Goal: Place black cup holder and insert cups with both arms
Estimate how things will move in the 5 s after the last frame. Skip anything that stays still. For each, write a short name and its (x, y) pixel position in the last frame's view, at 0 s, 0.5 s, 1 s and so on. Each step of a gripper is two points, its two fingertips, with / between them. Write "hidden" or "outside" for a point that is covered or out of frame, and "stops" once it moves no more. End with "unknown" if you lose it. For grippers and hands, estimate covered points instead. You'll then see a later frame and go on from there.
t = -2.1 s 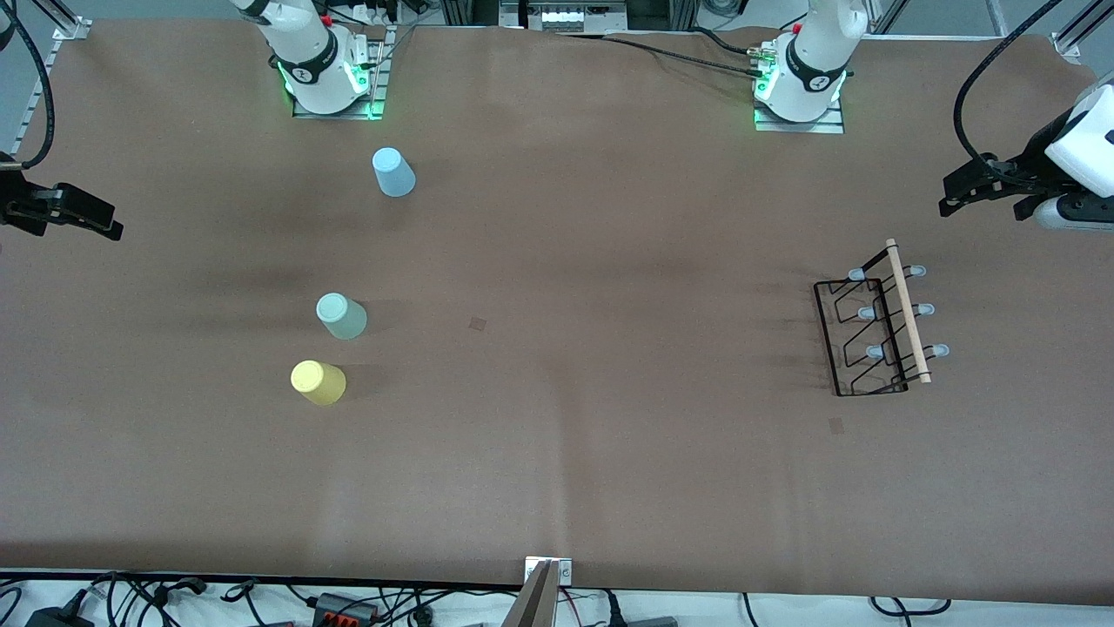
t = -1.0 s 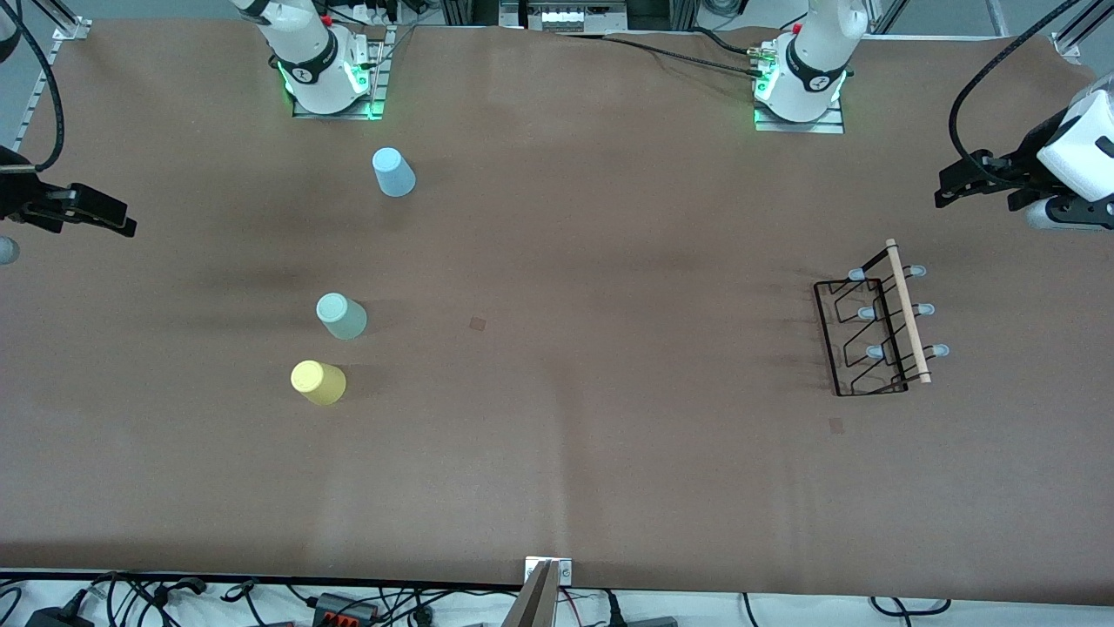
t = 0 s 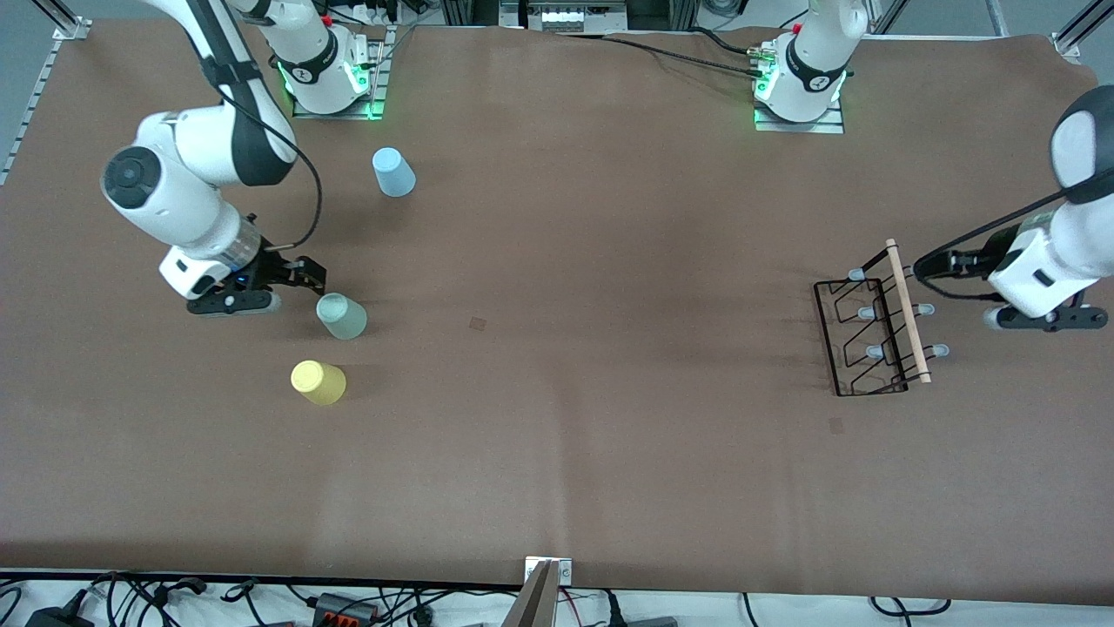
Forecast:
black wire cup holder with wooden handle: (875, 326) (875, 326) (878, 329) (881, 333) (867, 320) (729, 298) (601, 282) (557, 280) stops
pale green cup: (341, 315) (341, 315) (341, 315) (341, 315) (341, 315) (341, 315) (340, 317) (337, 321) (323, 319) (321, 280) (373, 225)
robot's left gripper: (921, 275)/(980, 274) (889, 305)/(941, 304) (885, 305)/(914, 305) (896, 305)/(905, 305) (887, 297)/(897, 297) (742, 265)/(751, 268) (588, 238)/(597, 240) (549, 256)/(557, 256) (544, 260)/(561, 261) (576, 259)/(628, 265) (722, 288)/(784, 284)
robot's right gripper: (272, 297)/(321, 292) (300, 308)/(345, 304) (310, 304)/(354, 300) (314, 304)/(358, 301) (312, 308)/(356, 305) (312, 310)/(356, 306) (319, 312)/(351, 309) (320, 313)/(350, 311) (305, 316)/(337, 314) (270, 269)/(305, 266) (358, 198)/(396, 205)

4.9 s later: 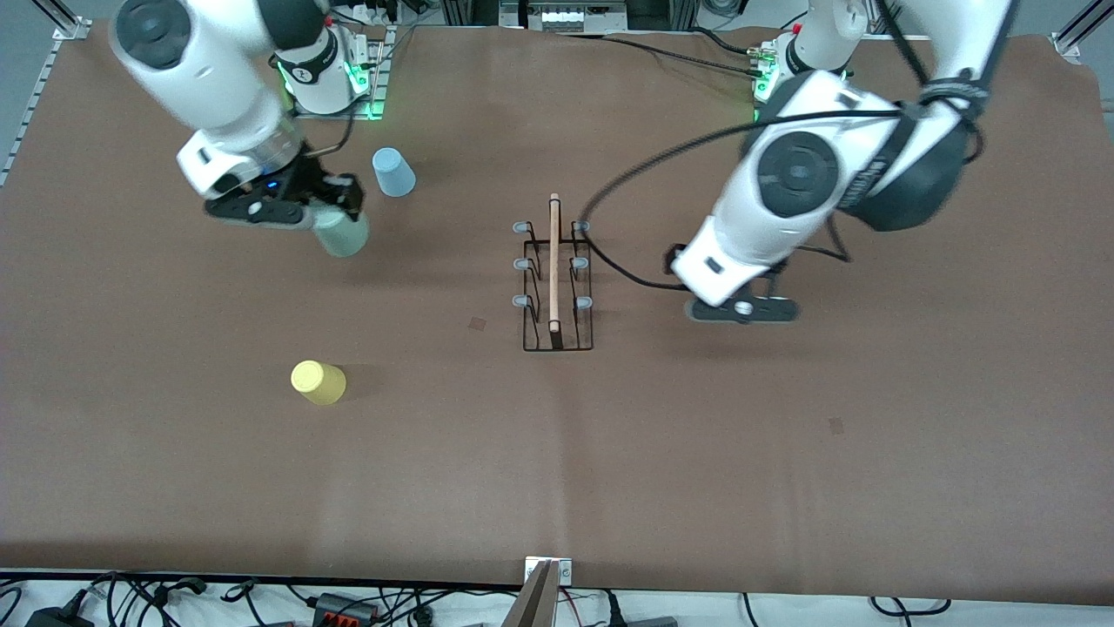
pale green cup: (338, 230) (468, 213) (509, 230) (515, 225) (523, 239) stops
robot's left gripper: (684, 274)/(745, 275) (806, 311)/(871, 301) (898, 295)/(969, 295) (944, 250)/(1013, 246) (932, 222)/(1001, 221) (929, 221)/(998, 220) (929, 221)/(998, 220) (928, 221)/(998, 220) (933, 211)/(1002, 210) stops
robot's right gripper: (320, 211)/(358, 215) (452, 193)/(487, 202) (493, 213)/(526, 223) (500, 208)/(532, 218) (499, 208)/(540, 220) (417, 245)/(468, 254) (257, 333)/(311, 327) (271, 370)/(320, 363) (284, 377)/(331, 371) (288, 380)/(334, 373) (295, 382)/(329, 378)

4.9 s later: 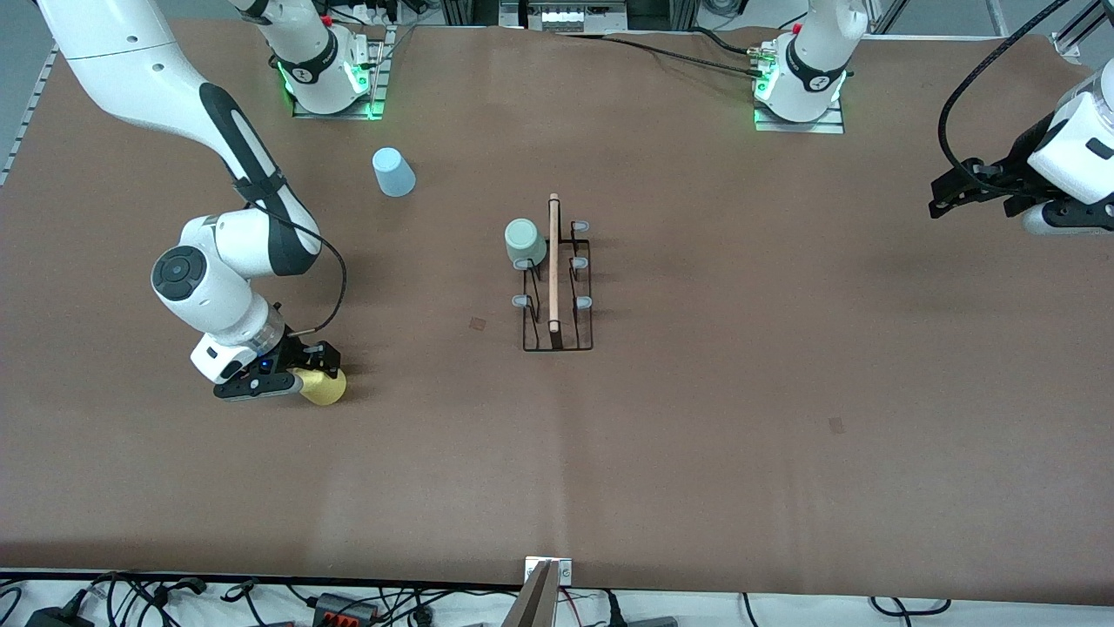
yellow cup: (318, 381) (361, 358) (404, 334) (493, 304) (523, 305) stops
robot's right gripper: (289, 381)/(333, 375) (294, 386)/(327, 381) (354, 339)/(390, 338) (480, 288)/(517, 293) (502, 294)/(537, 300) (483, 303)/(533, 312) (250, 296)/(308, 313) (39, 233)/(100, 255) (44, 226)/(104, 239) (44, 230)/(111, 236) (34, 242)/(104, 247)

